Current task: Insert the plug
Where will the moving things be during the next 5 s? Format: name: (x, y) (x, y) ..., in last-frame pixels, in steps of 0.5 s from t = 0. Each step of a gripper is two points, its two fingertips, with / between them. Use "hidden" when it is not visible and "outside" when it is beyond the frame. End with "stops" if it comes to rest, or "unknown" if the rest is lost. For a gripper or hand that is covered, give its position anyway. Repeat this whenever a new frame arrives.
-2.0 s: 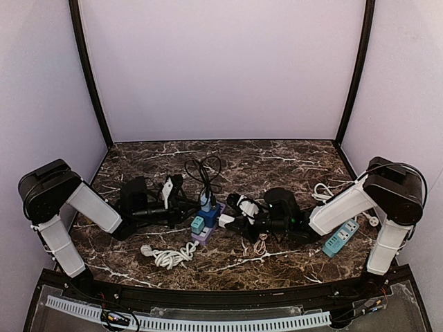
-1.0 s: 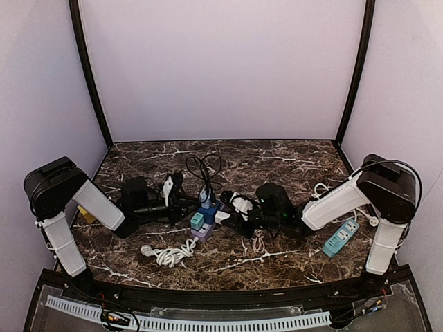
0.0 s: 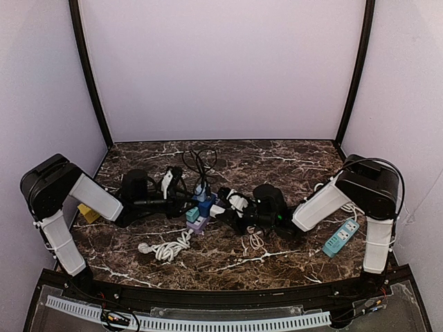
white charger plug: (217, 212) (215, 212) (216, 209) (216, 203) (216, 201) (218, 205) (219, 205) hidden hidden hidden hidden
dark blue cube socket: (204, 205) (201, 207) (202, 203) (201, 198) (201, 198) (203, 203) (203, 203) hidden hidden hidden (210, 199)
teal adapter: (192, 214) (190, 216) (191, 212) (193, 206) (194, 207) (197, 213) (197, 214) hidden hidden hidden (214, 209)
light blue charger with black cable: (201, 192) (199, 194) (200, 190) (200, 185) (200, 185) (202, 190) (202, 190) (202, 190) hidden hidden (209, 186)
robot's left gripper: (194, 197)/(198, 203) (191, 202)/(193, 208) (193, 200)/(194, 205) (193, 194)/(195, 198) (193, 193)/(195, 197) (193, 201)/(196, 212) (177, 192)/(185, 206) (127, 181)/(145, 187) (113, 179)/(129, 181) stops
robot's right gripper: (216, 216)/(219, 210) (215, 217)/(218, 211) (215, 214)/(218, 209) (213, 207)/(216, 202) (213, 205)/(215, 199) (210, 213)/(215, 199) (215, 208)/(230, 189) (187, 207)/(215, 203) (189, 212)/(206, 210) (192, 215)/(207, 213) (206, 214)/(213, 211)

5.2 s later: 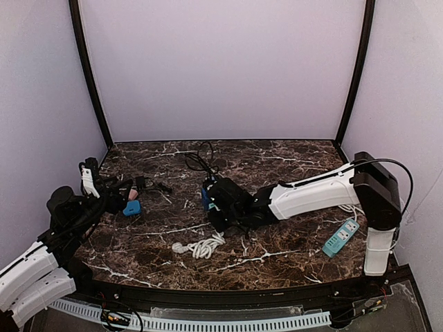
pink plug: (130, 194) (130, 194) (130, 194) (130, 194) (130, 194) (130, 194) (118, 147) (111, 130) (112, 130) (119, 134) (121, 138)
robot's left gripper: (116, 178)/(131, 180) (115, 175)/(130, 180) (109, 174)/(124, 196) (114, 177)/(126, 191) (126, 190)/(139, 200) (127, 192)/(133, 196) (122, 162)/(130, 165) (89, 102)/(97, 99) (114, 132)/(117, 125) (121, 131)/(124, 125) (122, 135)/(125, 129)
robot's right gripper: (213, 215)/(220, 211) (215, 222)/(221, 214) (218, 225)/(229, 207) (223, 212)/(236, 191) (222, 212)/(237, 192) (220, 214)/(235, 194) (224, 191)/(243, 174) (178, 146)/(205, 127) (115, 142)/(140, 124) (109, 144)/(130, 131) (117, 140)/(126, 134)

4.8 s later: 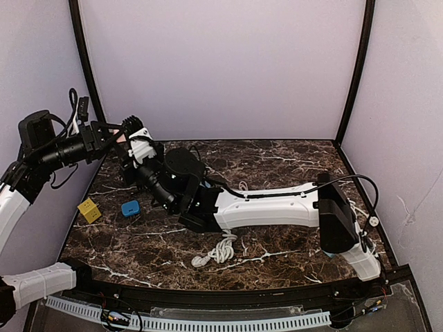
pink plug: (120, 136) (122, 139) (135, 154) (140, 171) (140, 191) (140, 202) (147, 202) (167, 206) (178, 210) (187, 205) (189, 204)
robot's left gripper: (122, 136)/(125, 129) (123, 139)/(126, 133) (110, 138)/(121, 143) (115, 178)/(115, 208) (129, 185)/(126, 211) (139, 190)/(137, 209) (143, 197)/(142, 208) (164, 208)/(168, 214) (173, 209)/(178, 214) (183, 202)/(187, 207) (183, 204)/(188, 208)
robot's right gripper: (113, 142)/(126, 134) (118, 144)/(128, 138) (134, 160)/(142, 152) (152, 199)/(153, 187) (145, 206)/(146, 195) (144, 208)/(144, 197) (146, 208)/(147, 190) (209, 189)/(225, 173) (228, 175)/(240, 169) (201, 183)/(215, 172) (203, 187)/(212, 181)

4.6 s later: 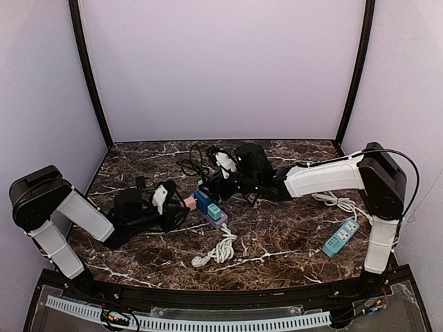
robot's right gripper: (201, 187)/(215, 176) (203, 186)/(210, 182) (199, 189)/(206, 184) stops

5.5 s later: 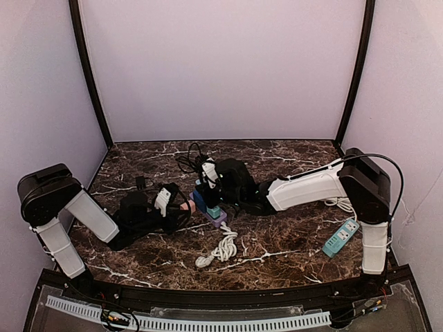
pink plug: (188, 207) (188, 207) (186, 202) (186, 205) (186, 205) (188, 205) (189, 204) (190, 203) (193, 200) (195, 199) (196, 198)
dark blue cube socket: (204, 201) (204, 201) (204, 201) (204, 201) (204, 200) (204, 200) (204, 199) (205, 198) (209, 194) (211, 194) (214, 193)
light blue charger with black cable: (203, 187) (203, 187) (203, 187) (202, 187) (202, 187) (202, 187) (202, 186) (203, 185) (207, 181) (210, 181) (214, 179)
robot's left gripper: (183, 206)/(188, 210) (182, 206)/(188, 210) (182, 202)/(187, 206) (182, 205)/(187, 209) (183, 205)/(188, 209) (184, 206)/(189, 210) (184, 204)/(189, 208) (184, 203)/(190, 207) (189, 200)/(194, 204) (191, 199)/(196, 203) (193, 198)/(198, 202)
robot's right gripper: (197, 189)/(205, 183) (197, 189)/(205, 183) (197, 188)/(204, 183) (196, 188)/(204, 183) (196, 188)/(204, 183) (196, 188)/(204, 183) (196, 188)/(204, 183) (196, 187)/(204, 182) (200, 184)/(208, 179) (203, 191)/(216, 183) (205, 193)/(224, 182)

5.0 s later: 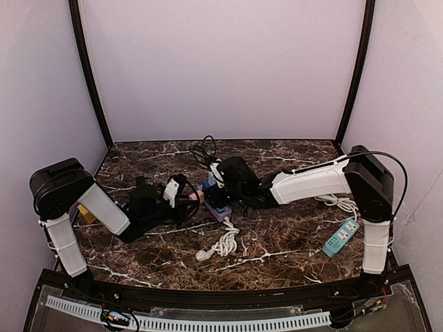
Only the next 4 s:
purple power strip: (214, 204) (215, 203) (215, 203) (217, 202) (217, 202) (220, 204) (223, 207) stops
robot's right gripper: (206, 194)/(224, 182) (206, 189)/(225, 179) (204, 189)/(218, 181) (205, 189)/(219, 181) (204, 192)/(217, 183) (206, 192)/(219, 183) (209, 196)/(224, 185) (208, 202)/(226, 187) (238, 200)/(242, 180)

